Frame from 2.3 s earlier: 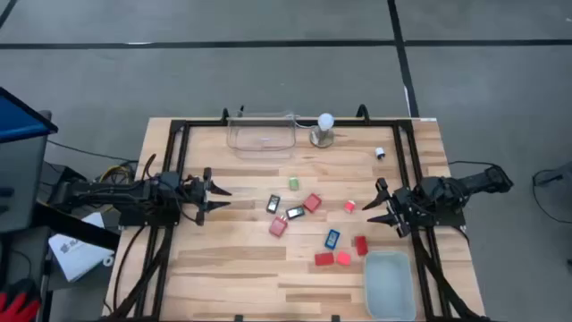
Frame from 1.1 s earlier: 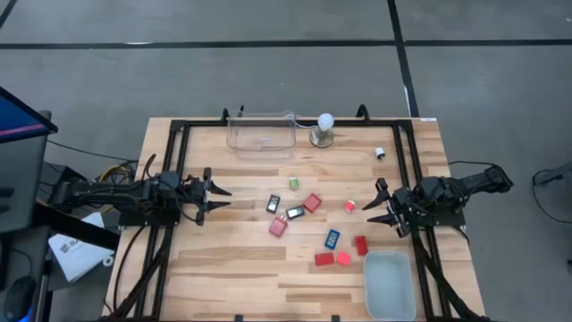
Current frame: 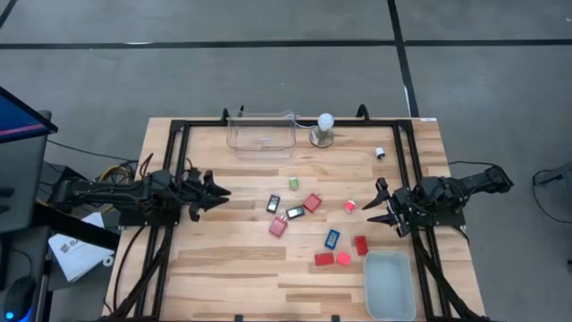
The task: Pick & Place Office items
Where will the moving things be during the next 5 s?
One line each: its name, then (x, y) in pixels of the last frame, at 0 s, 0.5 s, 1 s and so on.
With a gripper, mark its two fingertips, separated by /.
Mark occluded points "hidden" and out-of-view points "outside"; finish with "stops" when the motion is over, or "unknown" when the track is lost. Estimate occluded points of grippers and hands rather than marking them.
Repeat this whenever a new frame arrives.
robot's left gripper: (231, 193)/(230, 199) (231, 194)/(229, 201) (230, 193)/(228, 200) (221, 165)/(222, 174) (227, 168)/(231, 177) (218, 174)/(223, 183) (210, 203)/(212, 213) (210, 223)/(212, 233) stops
robot's right gripper: (366, 218)/(362, 208) (367, 208)/(365, 196) (414, 185)/(406, 175) (409, 192)/(402, 181) (359, 167)/(361, 155) (364, 198)/(371, 191) (357, 235)/(370, 226) (351, 237)/(366, 229) (353, 237)/(368, 231) (355, 239)/(369, 235) (355, 241)/(369, 237)

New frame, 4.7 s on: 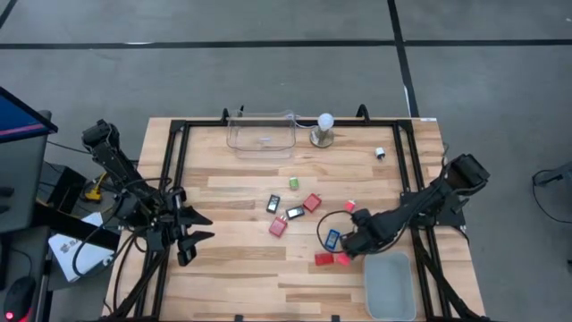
robot's right gripper: (356, 241)/(370, 237) (355, 241)/(367, 237) (354, 238)/(362, 234) (333, 208)/(341, 204) (318, 214)/(324, 207) (340, 274)/(345, 269) (370, 294)/(376, 288) (383, 289)/(389, 280) (381, 275)/(388, 268) (381, 272)/(392, 269) (371, 273)/(381, 271)

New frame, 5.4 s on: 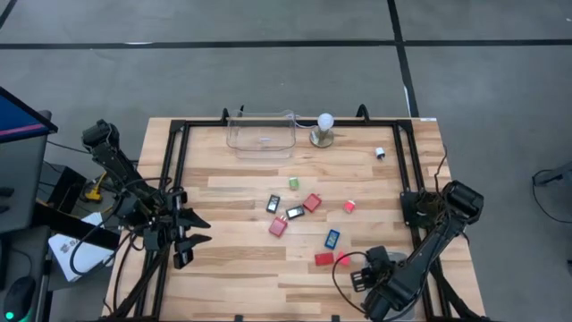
blue rectangular stamp: (332, 239) (332, 239) (332, 239) hidden hidden (332, 239) hidden hidden hidden hidden (335, 226)
robot's right gripper: (369, 272)/(381, 269) (370, 263)/(383, 259) (350, 264)/(359, 252) (332, 254)/(330, 240) (340, 254)/(332, 243) (344, 247)/(333, 240) (338, 240)/(326, 233) (341, 245)/(330, 238) (340, 250)/(329, 243) (334, 245)/(331, 243) (326, 236)/(323, 234)

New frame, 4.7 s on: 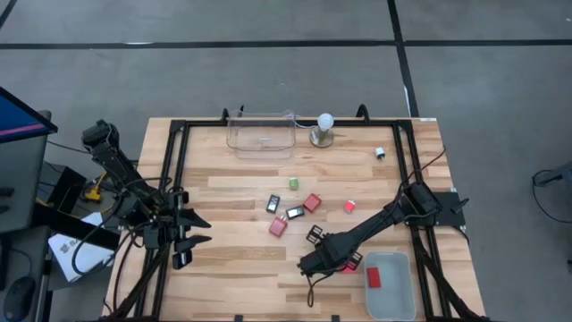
blue rectangular stamp: hidden (335, 226) hidden hidden hidden hidden hidden hidden hidden hidden (387, 285)
robot's right gripper: (333, 244)/(331, 243) (333, 228)/(331, 226) (361, 258)/(360, 255) (388, 284)/(389, 280) (382, 289)/(382, 285) (380, 289)/(381, 285) (381, 289)/(381, 282) (375, 276)/(378, 266) (350, 277)/(353, 265) (323, 265)/(325, 244) (324, 265)/(322, 246)

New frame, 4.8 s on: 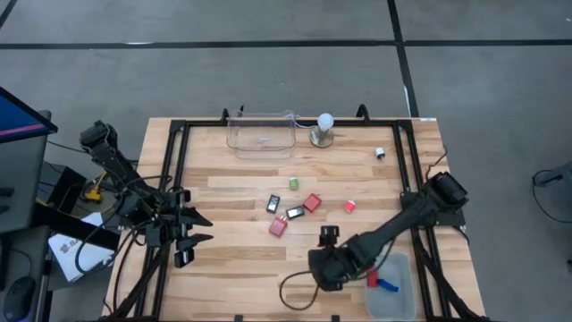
robot's right gripper: (320, 267)/(319, 247) (322, 268)/(320, 250) (317, 268)/(316, 249) (318, 268)/(318, 249) (317, 263)/(316, 254) (312, 264)/(310, 255) (340, 263)/(339, 253) (381, 285)/(383, 274) (378, 278)/(382, 269) (381, 271)/(386, 263) (379, 269)/(386, 259)

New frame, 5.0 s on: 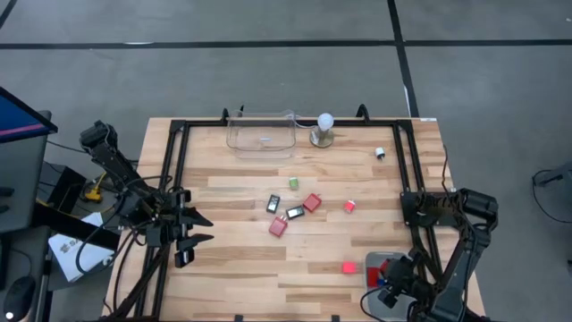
robot's left gripper: (212, 226)/(213, 237) (212, 226)/(213, 237) (219, 214)/(220, 225) (223, 207)/(225, 217) (224, 201)/(226, 211) stops
robot's right gripper: (379, 269)/(386, 259) (376, 265)/(383, 254) (341, 245)/(345, 233) (302, 230)/(301, 218) (298, 225)/(295, 214) (293, 219)/(289, 205) (294, 218)/(291, 203) (297, 218)/(294, 204) (296, 214)/(295, 207) (298, 204)/(297, 196) (328, 218)/(327, 209)

